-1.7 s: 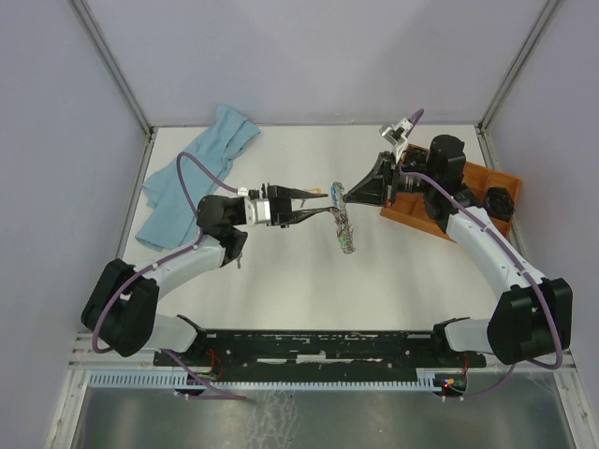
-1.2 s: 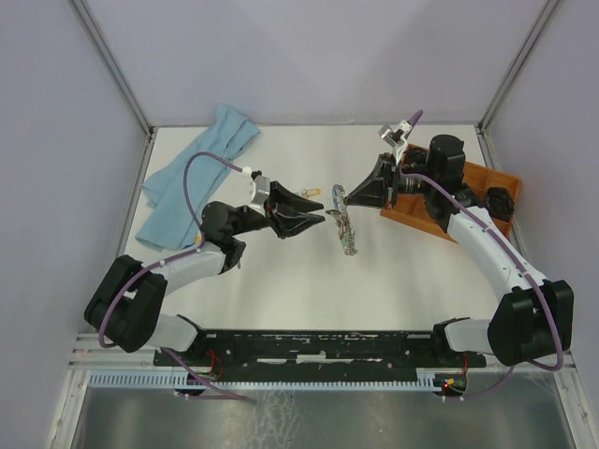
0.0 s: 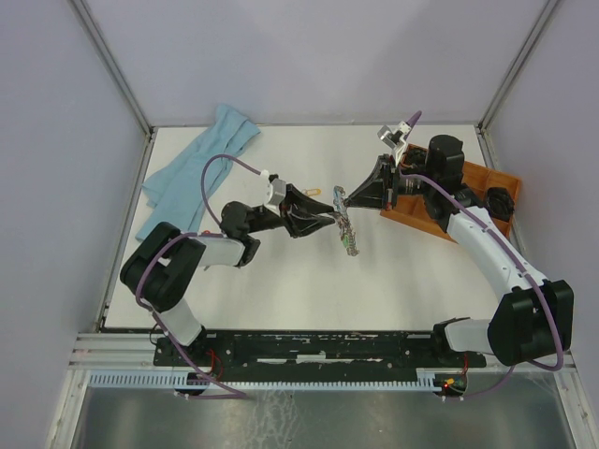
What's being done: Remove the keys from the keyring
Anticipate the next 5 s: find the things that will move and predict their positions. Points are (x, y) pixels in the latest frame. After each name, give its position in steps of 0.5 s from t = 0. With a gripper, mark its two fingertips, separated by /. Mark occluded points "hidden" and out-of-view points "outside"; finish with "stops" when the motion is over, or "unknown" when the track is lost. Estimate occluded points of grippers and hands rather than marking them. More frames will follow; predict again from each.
metal keyring with blue handle: (345, 221) (346, 224) (346, 227) (346, 229) (346, 229) (347, 230) stops
robot's left gripper: (334, 210)/(335, 219) (340, 218)/(340, 218) (332, 217)/(332, 217) (330, 222)/(330, 224) (331, 219)/(331, 228) (333, 218)/(334, 230) (337, 221)/(338, 231) (344, 226)/(345, 239) (347, 231)/(347, 236) (344, 234)/(344, 239) (339, 234)/(339, 234)
robot's right gripper: (345, 201)/(345, 201) (345, 201)/(345, 201) (348, 206)/(348, 206) (348, 210)/(348, 210) (346, 212)/(346, 212) (346, 213)/(346, 213) stops

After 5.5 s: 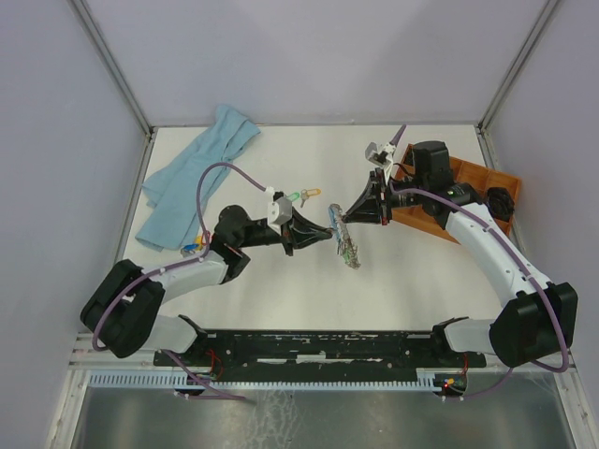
metal keyring with blue handle: (343, 236) (343, 235) (314, 243) (322, 238) (331, 232) (341, 227) (341, 230) (332, 234) (339, 228) (335, 224) (332, 226)
robot's left gripper: (331, 234)/(331, 234) (330, 231)/(330, 231) (329, 221)/(329, 221) (335, 215)/(335, 215) (335, 215)/(335, 215) (341, 210)/(341, 210) (342, 211)/(342, 211) (343, 212)/(343, 212) (343, 212)/(343, 212) (344, 209)/(344, 208) (343, 214)/(343, 203)
robot's right gripper: (344, 217)/(344, 217) (342, 216)/(342, 216) (344, 218)/(346, 209) (353, 228)/(355, 203) (352, 245)/(345, 215) (338, 237)/(332, 216) (338, 226)/(335, 212) (337, 218)/(336, 212) (336, 218)/(336, 215) (337, 211)/(337, 211) (339, 208)/(339, 208)

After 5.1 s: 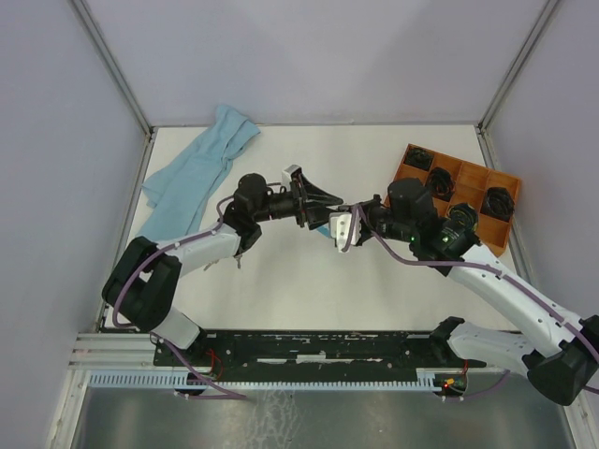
metal keyring with blue handle: (331, 226) (339, 237) (343, 237) (354, 236) (356, 238) (345, 243) (343, 244) (341, 243) (333, 240) (338, 240) (340, 241)
robot's left gripper: (342, 214)/(342, 202) (324, 216)/(323, 210) (306, 214)/(316, 235) (322, 202)/(327, 215) (337, 201)/(340, 216) (347, 202)/(349, 217) (353, 214)/(353, 214) (353, 216)/(353, 216) (347, 212)/(347, 212) stops
robot's right gripper: (339, 208)/(339, 208) (344, 206)/(344, 206) (344, 197)/(344, 197) (350, 200)/(350, 200) (350, 201)/(350, 201) (349, 203)/(349, 203) (349, 203)/(349, 203) (345, 209)/(346, 196) (341, 206)/(342, 196) (340, 203)/(340, 199) (339, 203)/(339, 200)

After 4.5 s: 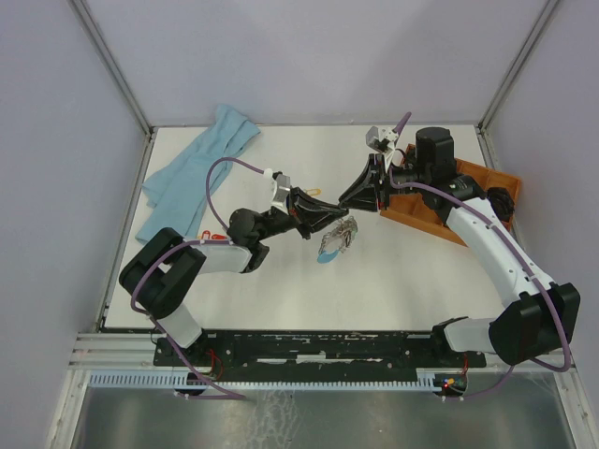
robot's left gripper: (346, 210)/(346, 210) (346, 210)/(346, 210) (344, 207)/(345, 214) (324, 220)/(326, 232) (326, 222)/(330, 231) (335, 224)/(338, 229) (340, 228)/(340, 228) (343, 236)/(343, 236) (342, 239)/(342, 239) (333, 243)/(340, 259) (325, 239)/(326, 241)

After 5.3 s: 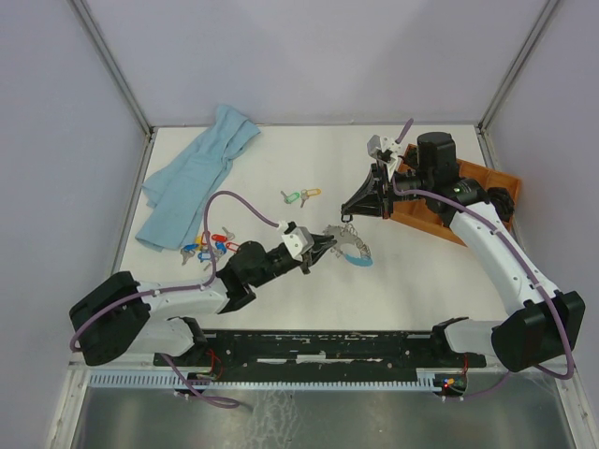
metal keyring with blue handle: (349, 246) (344, 250) (345, 248) (345, 250) (342, 246) (334, 243) (335, 247) (341, 254) (343, 256) stops
robot's left gripper: (335, 237)/(336, 239) (339, 228)/(341, 230) (343, 225)/(344, 227) (346, 227)/(346, 228) (341, 227)/(341, 227) (331, 220)/(331, 220) (328, 221)/(328, 221) (329, 226)/(334, 232) (323, 218)/(330, 231) (335, 230)/(339, 241) (340, 232)/(342, 238)

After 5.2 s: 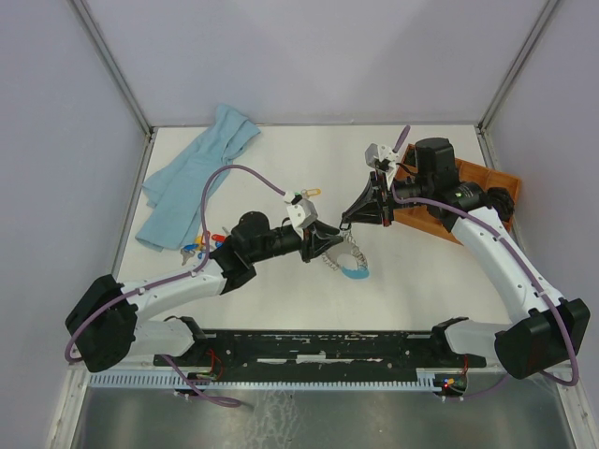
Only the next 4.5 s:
metal keyring with blue handle: (346, 256) (342, 255) (332, 253) (336, 255) (333, 254) (329, 257) (329, 254) (329, 255) (324, 261) (325, 262)
robot's left gripper: (340, 231)/(342, 237) (341, 233)/(341, 233) (332, 232)/(332, 232) (333, 235)/(333, 235) (333, 236)/(333, 236) (331, 239)/(331, 239) (327, 237)/(327, 237) (328, 235)/(328, 235) (326, 239)/(326, 239) (326, 240)/(326, 240)
robot's right gripper: (343, 217)/(343, 217) (343, 217)/(343, 217) (345, 213)/(345, 213) (343, 214)/(343, 214) (337, 213)/(337, 213) (335, 212)/(335, 212) (335, 213)/(335, 213) (335, 213)/(335, 213) (343, 219)/(343, 207) (339, 229)/(339, 229)

